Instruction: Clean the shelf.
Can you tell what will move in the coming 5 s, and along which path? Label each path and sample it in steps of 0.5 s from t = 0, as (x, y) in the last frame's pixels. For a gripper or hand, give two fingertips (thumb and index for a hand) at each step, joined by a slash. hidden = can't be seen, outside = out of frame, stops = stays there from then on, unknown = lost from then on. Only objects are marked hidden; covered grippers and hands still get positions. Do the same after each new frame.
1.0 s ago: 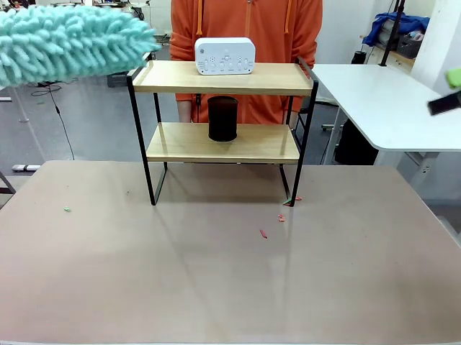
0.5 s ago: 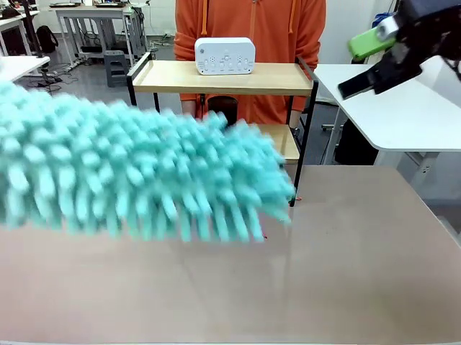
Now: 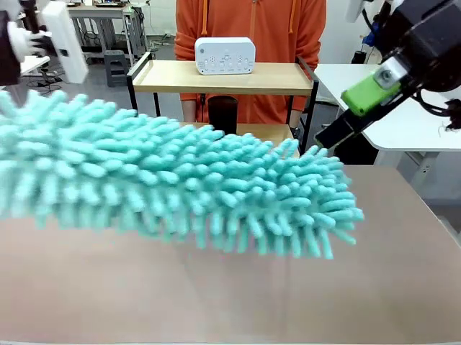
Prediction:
turquoise microfiber duster: (144, 174) (175, 170) (202, 181) (202, 162) (212, 157) (213, 160) (214, 163) (217, 166) (251, 151) (383, 62) (430, 119)
hand on the left: (195, 135)/(191, 145) (195, 135)/(190, 145) (194, 135)/(189, 145) outside outside outside outside outside outside (204, 139)/(200, 149) (204, 139)/(200, 149)
hand on the right: (287, 140)/(290, 151) (287, 140)/(290, 151) (287, 140)/(290, 151) (290, 140)/(292, 151) outside outside outside outside outside (297, 146)/(300, 160) (299, 146)/(301, 161)
robot's left gripper: outside (30, 157)/(37, 166) (24, 170)/(32, 180) (47, 159)/(53, 169) (62, 152)/(68, 162) (61, 153)/(67, 162) (62, 154)/(68, 163) (50, 119)/(80, 172) (26, 76)/(52, 132) outside/(11, 103) (11, 58)/(38, 109)
robot's right gripper: (321, 147)/(347, 107) (320, 166)/(346, 129) (311, 154)/(338, 120) (305, 171)/(333, 138) (306, 177)/(328, 154) (312, 182)/(319, 175) (314, 185)/(320, 179) (316, 187)/(322, 182) (342, 171)/(348, 165) outside outside

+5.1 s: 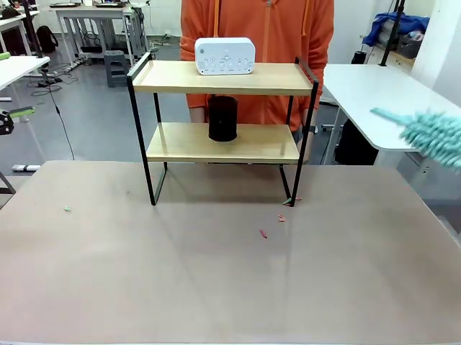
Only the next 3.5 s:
turquoise microfiber duster: (435, 137) (430, 149) (430, 148) (429, 147) (418, 132) (372, 76) (331, 59) (290, 41)
hand on the right: (300, 147)/(302, 161) (387, 127)/(380, 144) (394, 126)/(383, 139) (399, 126)/(385, 135) (387, 117)/(376, 129) (346, 93)/(342, 110) outside outside
robot's left gripper: (7, 56)/(35, 107) (1, 53)/(30, 105) (1, 53)/(30, 105) (1, 53)/(30, 105) (2, 50)/(31, 103) (97, 91)/(113, 144) (103, 121)/(111, 166) (111, 124)/(118, 169)
robot's right gripper: outside outside outside outside outside (440, 158)/(457, 111) (371, 164)/(375, 115) (383, 159)/(392, 109)

